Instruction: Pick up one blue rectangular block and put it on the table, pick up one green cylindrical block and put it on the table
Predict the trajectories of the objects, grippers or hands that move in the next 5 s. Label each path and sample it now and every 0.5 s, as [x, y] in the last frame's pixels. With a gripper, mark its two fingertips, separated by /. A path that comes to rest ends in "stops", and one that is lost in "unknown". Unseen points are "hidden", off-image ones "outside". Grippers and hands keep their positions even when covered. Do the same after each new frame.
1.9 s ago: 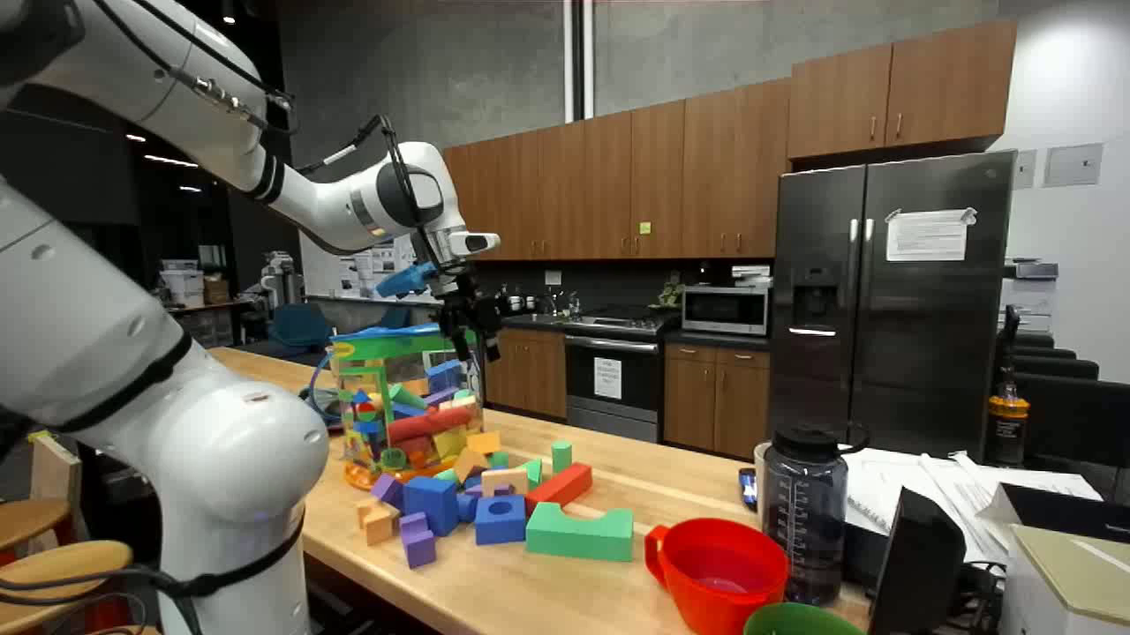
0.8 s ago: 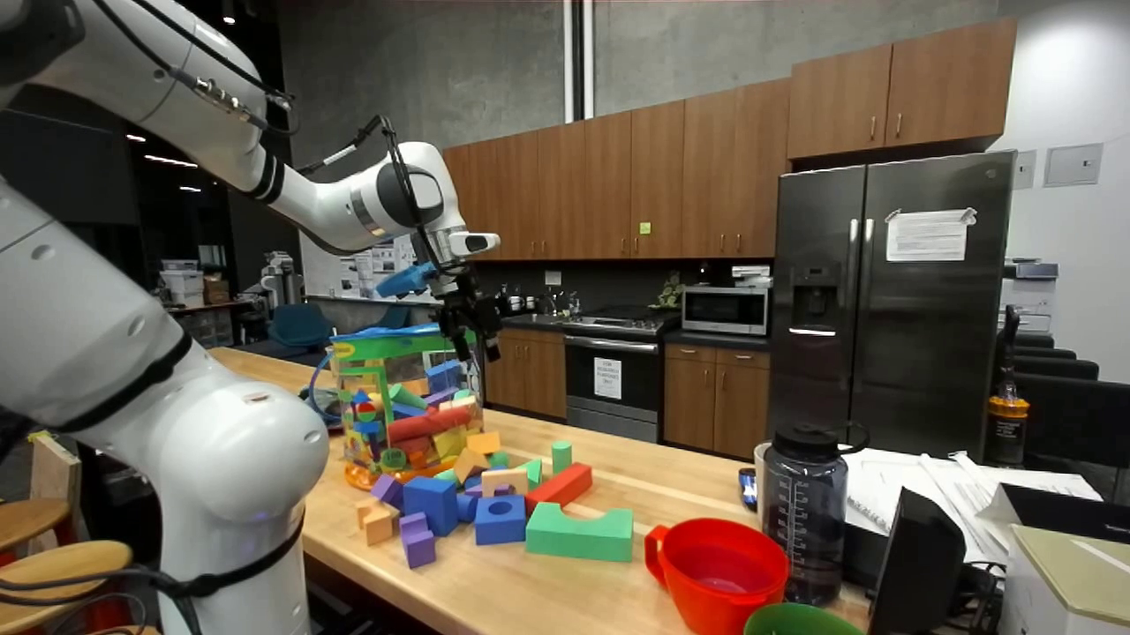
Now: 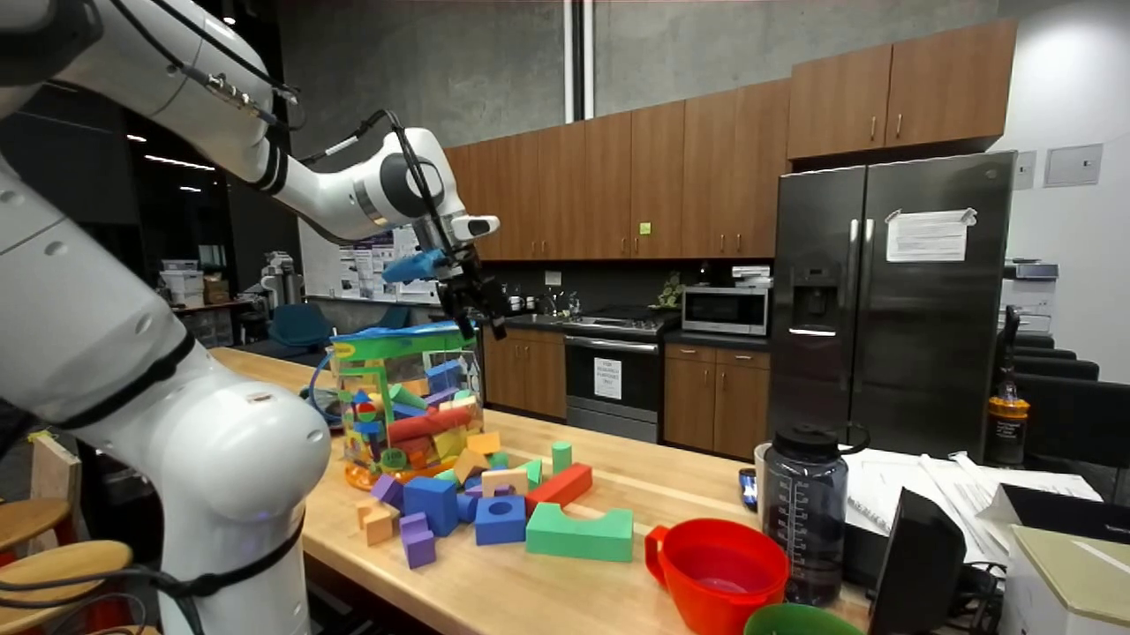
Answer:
gripper: [501, 340]/[472, 340] [528, 279]/[495, 280] [519, 279]/[488, 278] [513, 272]/[482, 270] [477, 283]/[446, 276] [434, 318]/[406, 308] [418, 340]/[385, 330] [412, 355]/[374, 350] [417, 364]/[377, 362] [420, 379]/[380, 379] [420, 391]/[380, 391]

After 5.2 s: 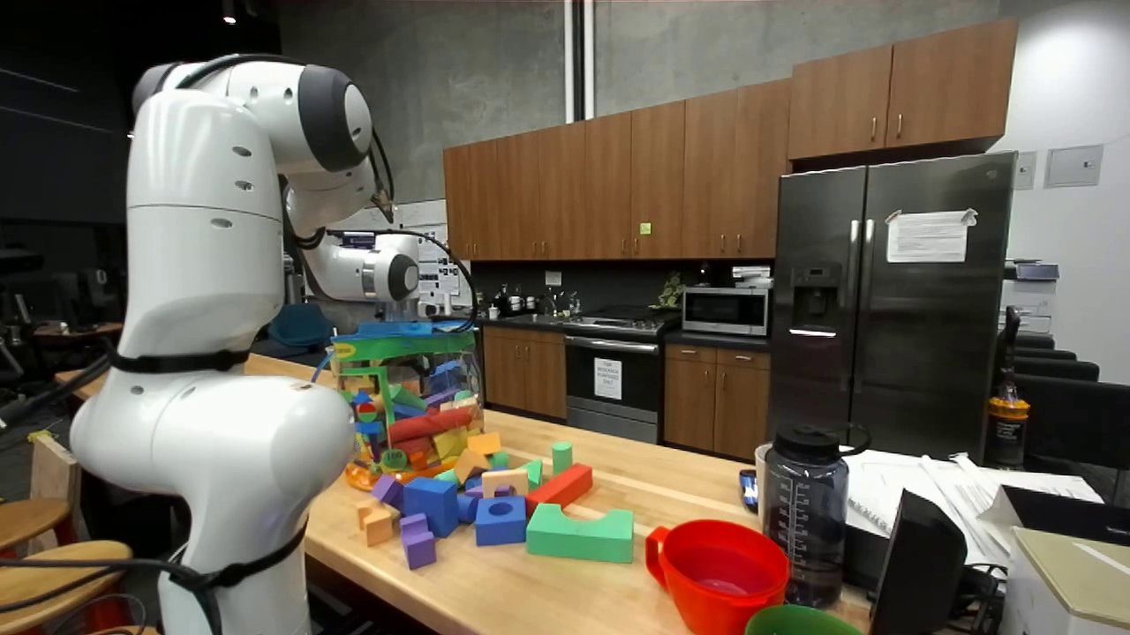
gripper: [420, 393]/[380, 393] [417, 399]/[376, 399] [416, 406]/[375, 406] [413, 409]/[378, 409] [409, 408]/[385, 408] [425, 384]/[414, 383] [442, 351]/[442, 351] [450, 352]/[431, 351] [452, 354]/[421, 352] [457, 355]/[420, 355] [452, 368]/[415, 370]

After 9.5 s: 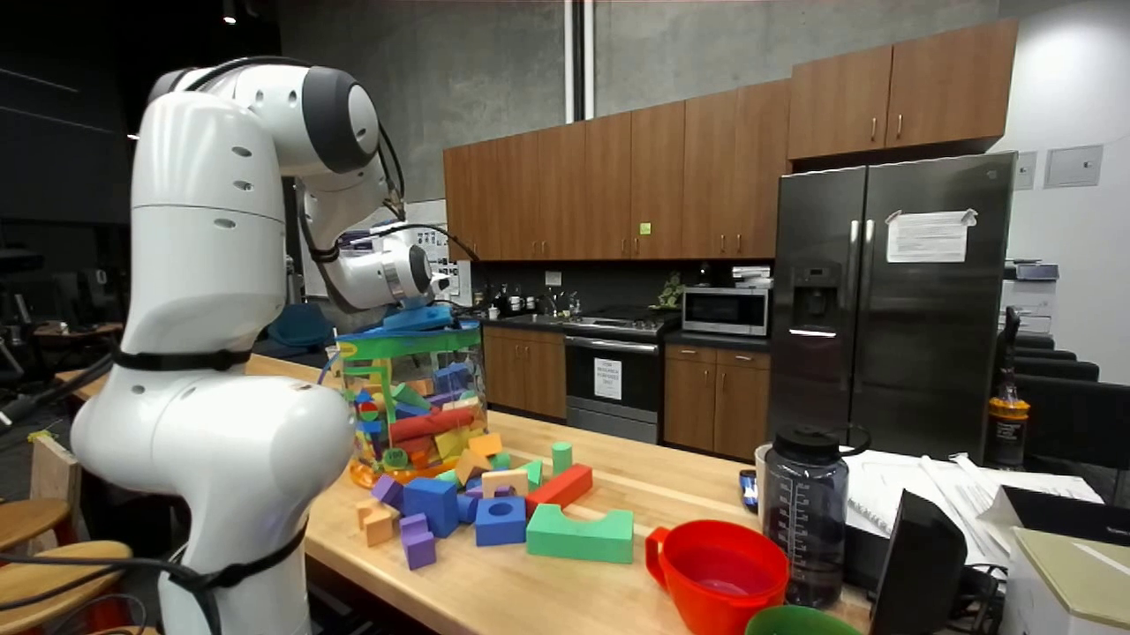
gripper: [457, 357]/[421, 365] [451, 369]/[415, 379] [464, 365]/[431, 381] [460, 371]/[428, 388] [458, 373]/[434, 386] [461, 369]/[441, 377] [457, 350]/[457, 350] [463, 338]/[463, 338] [461, 355]/[444, 356] [459, 365]/[424, 365] [467, 364]/[432, 369]

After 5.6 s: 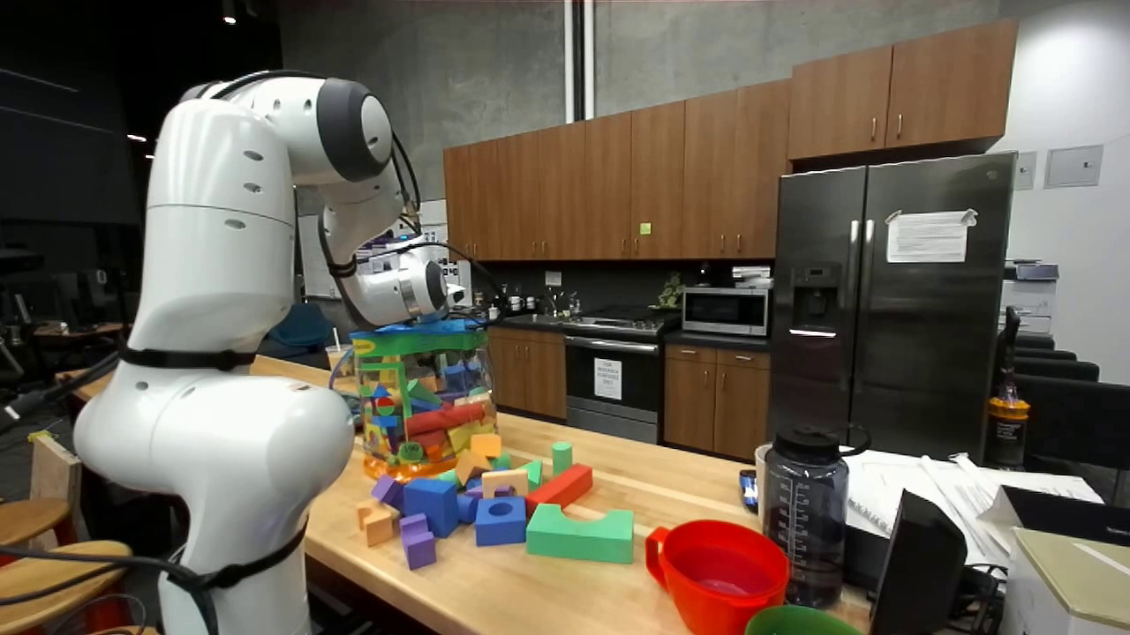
gripper: [467, 370]/[439, 376] [458, 372]/[448, 374] [454, 371]/[451, 372] [468, 367]/[447, 373] [480, 357]/[446, 367] [470, 364]/[440, 370] [452, 370]/[426, 373] [442, 370]/[418, 369] [433, 373]/[407, 372] [439, 376]/[412, 379] [436, 386]/[407, 391]

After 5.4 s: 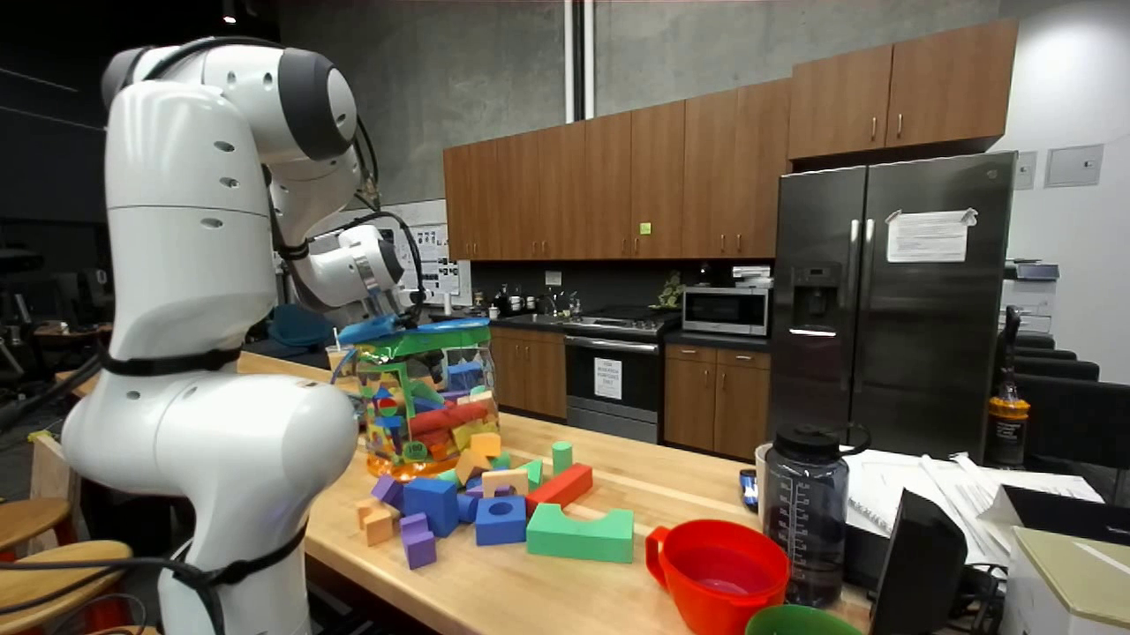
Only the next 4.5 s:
green cylindrical block: hidden hidden hidden hidden hidden [456, 348] [472, 318] [493, 290] [512, 289] [517, 303]
gripper: [438, 382]/[408, 388] [438, 384]/[407, 390] [436, 388]/[409, 393] [432, 392]/[419, 395] [449, 376]/[435, 379] [473, 344]/[459, 347] [480, 316]/[466, 319] [499, 283]/[484, 287] [523, 284]/[509, 289] [521, 314]/[507, 318]

